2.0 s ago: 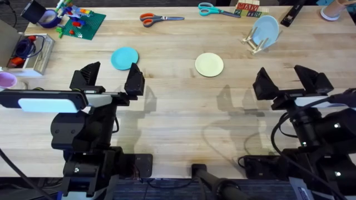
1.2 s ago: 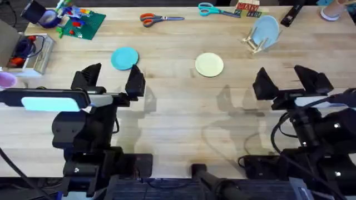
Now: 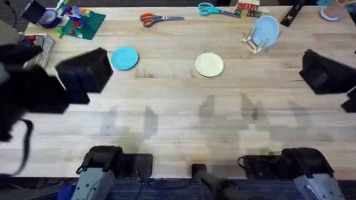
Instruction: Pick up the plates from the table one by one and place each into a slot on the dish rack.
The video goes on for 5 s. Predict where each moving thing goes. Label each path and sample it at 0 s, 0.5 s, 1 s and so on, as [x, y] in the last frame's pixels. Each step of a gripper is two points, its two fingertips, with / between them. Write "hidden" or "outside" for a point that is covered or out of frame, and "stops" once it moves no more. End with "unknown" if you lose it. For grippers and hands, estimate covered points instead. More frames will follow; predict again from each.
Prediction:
robot's left gripper: [40, 45]/[95, 47] [59, 31]/[106, 31] [75, 32]/[111, 32] [100, 33]/[100, 33] [129, 33]/[129, 33] [154, 30]/[154, 30] [186, 35]/[186, 35] [193, 45]/[193, 45] [197, 49]/[197, 49] [204, 54]/[204, 54] [202, 56]/[202, 56]
robot's right gripper: [312, 51]/outside [301, 39]/[346, 38] [294, 38]/[336, 35] stops

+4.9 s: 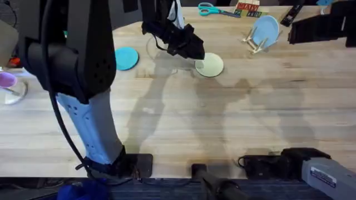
robot's left gripper: [203, 56]/[203, 56] [203, 53]/[203, 53] [200, 64]/[200, 64] stops
robot's right gripper: [294, 37]/[336, 34] [294, 37]/[336, 34] [294, 37]/[336, 34] [290, 37]/[330, 36] [253, 40]/[280, 43] [226, 47]/[246, 54] [215, 51]/[234, 56] [211, 50]/[229, 58] [210, 53]/[227, 61] [211, 53]/[225, 60] [217, 54]/[217, 54]

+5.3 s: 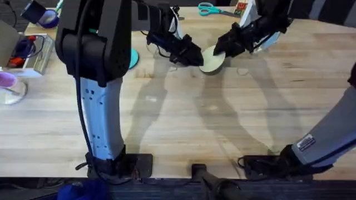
cream plate: [212, 58] [229, 45] [246, 31] [263, 20] [282, 20] [297, 20] [298, 20] [302, 17] [297, 16] [287, 16] [284, 13]
robot's left gripper: [202, 63]/[202, 63] [197, 50]/[197, 50] [182, 38]/[182, 38] [169, 34]/[169, 34] [157, 35]/[157, 35] [147, 31]/[147, 31] [127, 36]/[161, 53] stops
robot's right gripper: [217, 55]/[217, 55] [218, 53]/[218, 53] [236, 36]/[237, 36] [273, 6]/[273, 6] [295, 11]/[295, 11] [303, 10]/[303, 10] [303, 10]/[303, 10] [308, 9]/[308, 9] [305, 4]/[305, 4] [289, 7]/[289, 7] [287, 4]/[287, 4]

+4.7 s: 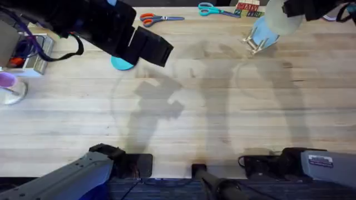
cream plate: [284, 16] [284, 12] [279, 13] [276, 16] [274, 18] [272, 19] [269, 22] [267, 27] [262, 32] stops
robot's right gripper: [287, 6]/[287, 6] [287, 1]/[287, 1] [282, 4]/[282, 4] [280, 6]/[280, 6] [275, 12]/[275, 12] [275, 12]/[275, 12] [269, 19]/[269, 19] [267, 23]/[267, 23] [265, 25]/[268, 23] [267, 22]/[270, 20] outside

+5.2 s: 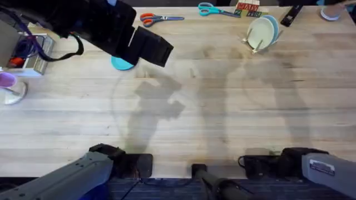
robot's left gripper: [127, 36]/[161, 53] [127, 36]/[161, 53] [143, 48]/[143, 48] [130, 47]/[130, 47] [104, 40]/[104, 40] [102, 39]/[102, 39] [109, 43]/[109, 43] [106, 47]/[106, 47] [109, 52]/[110, 52] [112, 55]/[112, 55] [112, 54]/[112, 54]

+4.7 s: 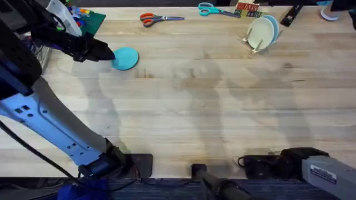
robot's right gripper: outside outside outside outside [237, 7]/[260, 11] [196, 15]/[218, 22] [167, 25]/[187, 35] [156, 28]/[175, 41] [144, 33]/[164, 47] [131, 39]/[151, 52] [120, 44]/[140, 55]

